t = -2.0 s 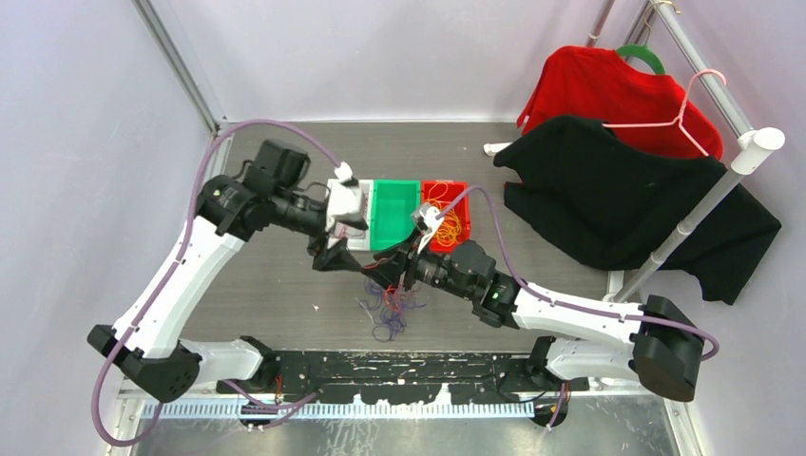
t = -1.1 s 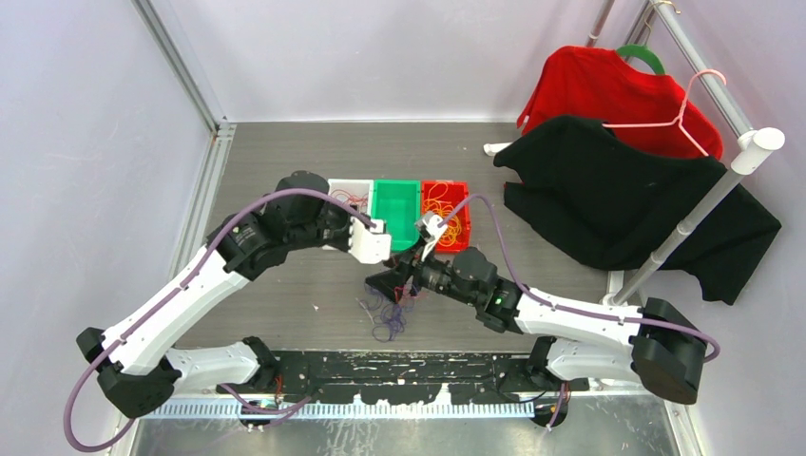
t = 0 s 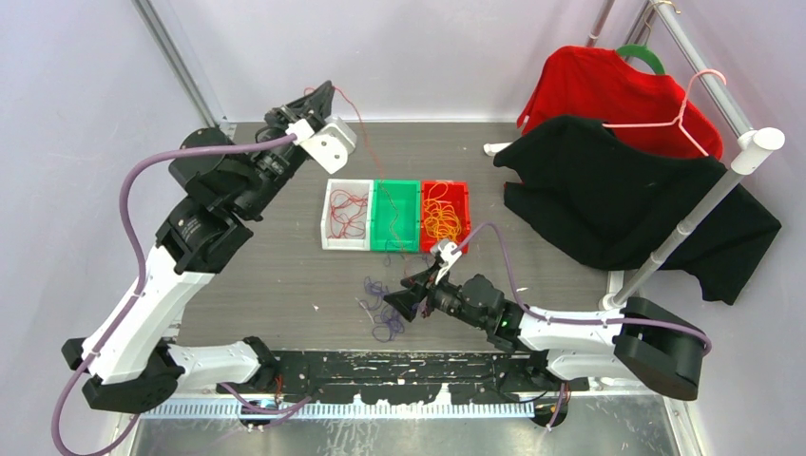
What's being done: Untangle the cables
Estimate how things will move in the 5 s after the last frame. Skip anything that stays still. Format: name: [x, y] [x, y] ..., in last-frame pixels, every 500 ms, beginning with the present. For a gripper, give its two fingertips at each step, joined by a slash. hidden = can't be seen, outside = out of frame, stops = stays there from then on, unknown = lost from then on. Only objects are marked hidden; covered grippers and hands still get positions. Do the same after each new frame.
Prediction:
red cable: [377, 173] [359, 148] [321, 57] [300, 79] [366, 130] [359, 117] [347, 150] [348, 187] [346, 204] [345, 210] [346, 212]
robot's left gripper: [331, 82]/[332, 83] [312, 49]/[313, 50] outside outside [311, 68]/[312, 69] [323, 79]/[324, 79] [301, 78]/[302, 79] [324, 100]/[324, 100] [335, 144]/[336, 145] [339, 164]/[339, 164] [341, 175]/[342, 176]
robot's right gripper: [385, 296]/[400, 281] [387, 299]/[405, 283] [411, 299]/[427, 281] [416, 297]/[436, 279] [412, 287]/[436, 272] [419, 284]/[442, 271] [423, 286]/[446, 274] [430, 284]/[453, 273] [430, 285]/[453, 275] [431, 284]/[455, 275] [436, 283]/[460, 274]

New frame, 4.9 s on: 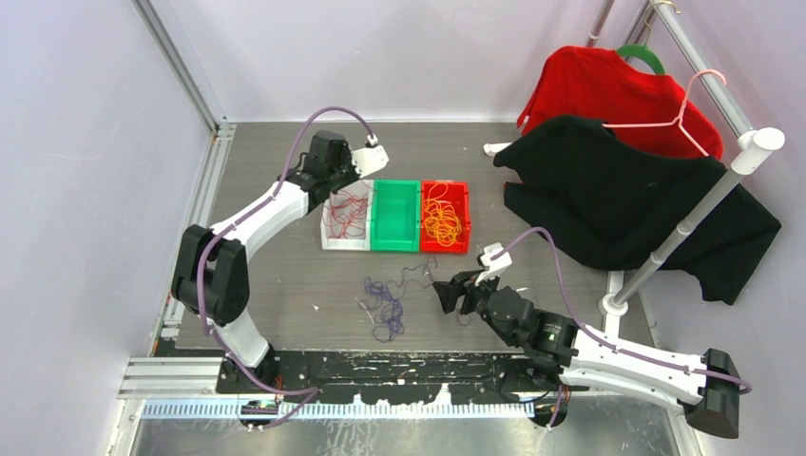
robot's left gripper: [342, 170]/[342, 171] [345, 192]/[345, 193] [344, 199]/[345, 199] [339, 178]/[351, 195] [322, 152]/[340, 173] [344, 193]/[349, 202] [344, 193]/[344, 193] [351, 208]/[351, 209] [349, 207]/[356, 218] [343, 180]/[363, 205] [339, 191]/[359, 217]

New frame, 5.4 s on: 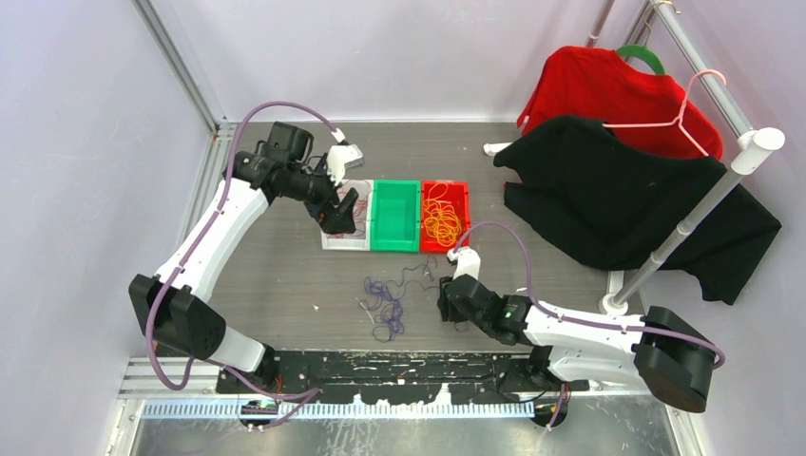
purple cable: [423, 280] [413, 277] [384, 280] [387, 272] [380, 243] [396, 208] [403, 205] [401, 205] [398, 209] [397, 213] [396, 216]
robot's left gripper: [340, 204]/[355, 229] [344, 202]/[355, 232] [359, 234]/[357, 275] [368, 249]/[368, 264] [376, 216]/[376, 217] [395, 177]/[395, 178] [405, 163]/[405, 164] [402, 169]/[402, 169] [398, 172]/[398, 173] [398, 185]/[398, 186] [392, 188]/[396, 206]
robot's right gripper: [439, 303]/[451, 299] [420, 271]/[420, 271] [388, 260]/[389, 260] [384, 251]/[384, 250] [398, 256]/[418, 237] [385, 246]/[410, 231] [414, 254]/[438, 245] [451, 249]/[476, 247] [456, 247]/[479, 247] [456, 245]/[479, 245] [455, 241]/[479, 241]

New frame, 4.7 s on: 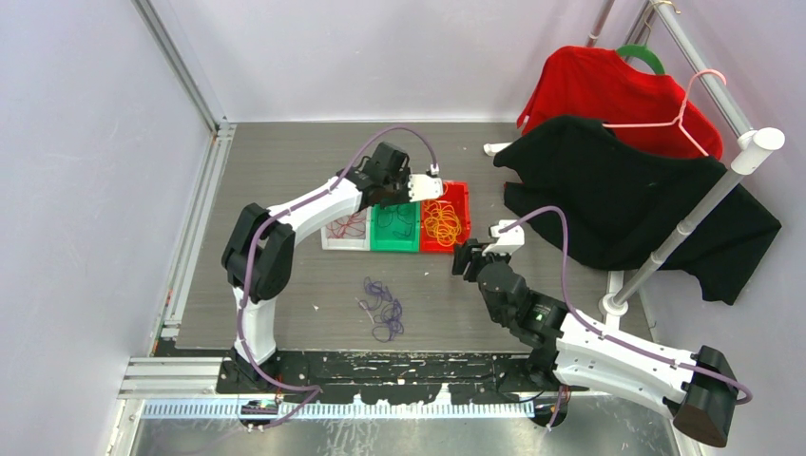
purple cable: [380, 302] [380, 302] [380, 302] [380, 302] [380, 301] [372, 297] [366, 288] [365, 287] [366, 287] [366, 287] [367, 281]
robot's left gripper: [397, 192]/[397, 195] [392, 177]/[396, 198] [364, 199]/[370, 221] [359, 268]/[363, 285] [371, 277]/[373, 282] [371, 276]/[371, 276] [370, 258]/[370, 259] [359, 264]/[362, 270] [361, 260]/[367, 267] [368, 263]/[369, 264] [370, 242]/[370, 242]
robot's right gripper: [456, 244]/[479, 244] [455, 241]/[479, 240] [423, 269]/[446, 261] [423, 275]/[442, 270] [411, 292]/[431, 281] [386, 327]/[401, 305] [382, 293]/[402, 274] [376, 273]/[398, 258] [412, 275]/[433, 265] [413, 276]/[432, 268] [391, 271]/[417, 257]

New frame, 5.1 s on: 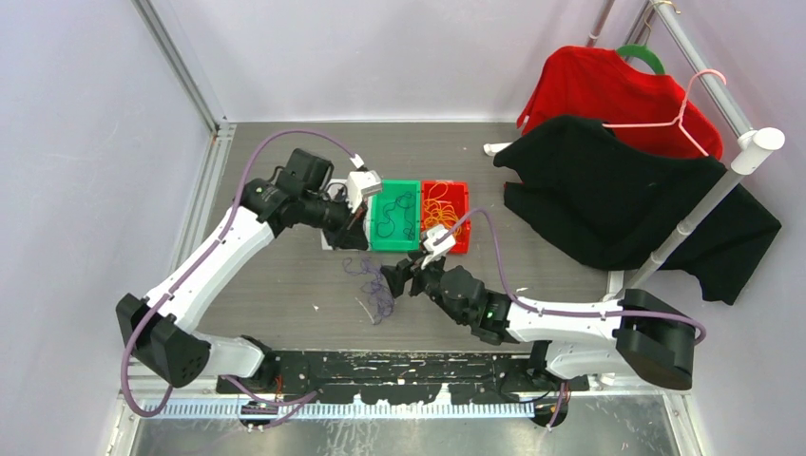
purple cable: [368, 278] [363, 280] [364, 277] [364, 269] [360, 253] [356, 237] [353, 227] [350, 219] [330, 201] [287, 179] [343, 171]
purple cable: [380, 302] [382, 301] [382, 299] [380, 297] [376, 294] [371, 291] [367, 285] [364, 280] [370, 283] [386, 290] [391, 295]
robot's left gripper: [368, 245]/[368, 246] [362, 255]/[363, 256] [363, 255]/[363, 255] [364, 249]/[365, 250] [368, 217]/[368, 218] [360, 203]/[360, 204] [355, 193]/[355, 194] [351, 186]/[351, 187] [312, 155]/[313, 157] [236, 81]/[238, 83] [332, 125]/[333, 126]
robot's right gripper: [382, 266]/[407, 252] [373, 261]/[396, 245] [364, 259]/[384, 244] [360, 250]/[382, 239] [356, 251]/[378, 240] [368, 263]/[389, 254] [366, 269]/[389, 251] [337, 266]/[355, 247] [357, 282]/[368, 272] [386, 294]/[402, 284] [396, 261]/[418, 250]

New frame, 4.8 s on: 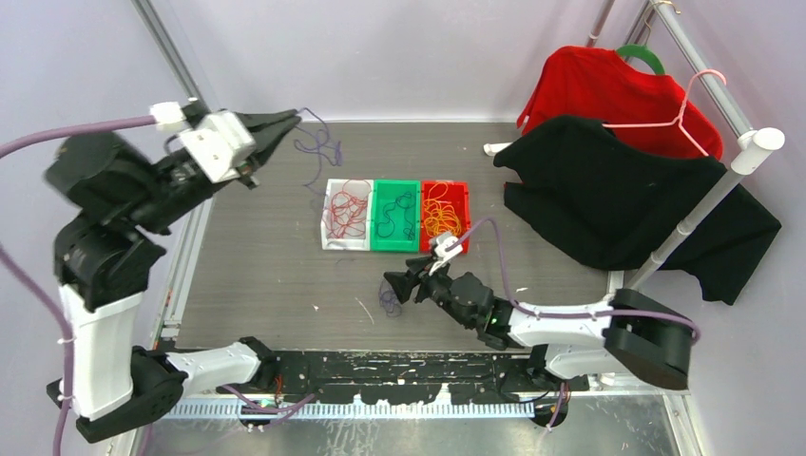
purple cable: [322, 166] [381, 181] [395, 184] [398, 176] [397, 203] [396, 209] stops
purple cable: [390, 296] [393, 293] [393, 293] [393, 293] [393, 293] [393, 293] [393, 293] [393, 293] [393, 293] [398, 281] [402, 266]
robot's left gripper: [305, 111]/[305, 112] [375, 137]/[375, 138] [396, 137]/[397, 138] [403, 118]/[403, 119] [401, 164]/[401, 165] [397, 190]/[398, 191] [404, 191]/[405, 192] [402, 188]/[407, 199] [389, 164]/[406, 192] [287, 152]/[318, 171] [272, 183]/[303, 196]
robot's right gripper: [386, 272]/[406, 260] [420, 245]/[444, 240] [435, 245]/[458, 242] [439, 247]/[462, 245] [442, 246]/[464, 244] [447, 245]/[469, 244] [450, 245]/[473, 244] [444, 248]/[470, 245] [412, 260]/[443, 247] [379, 293]/[402, 276] [395, 234]/[397, 234]

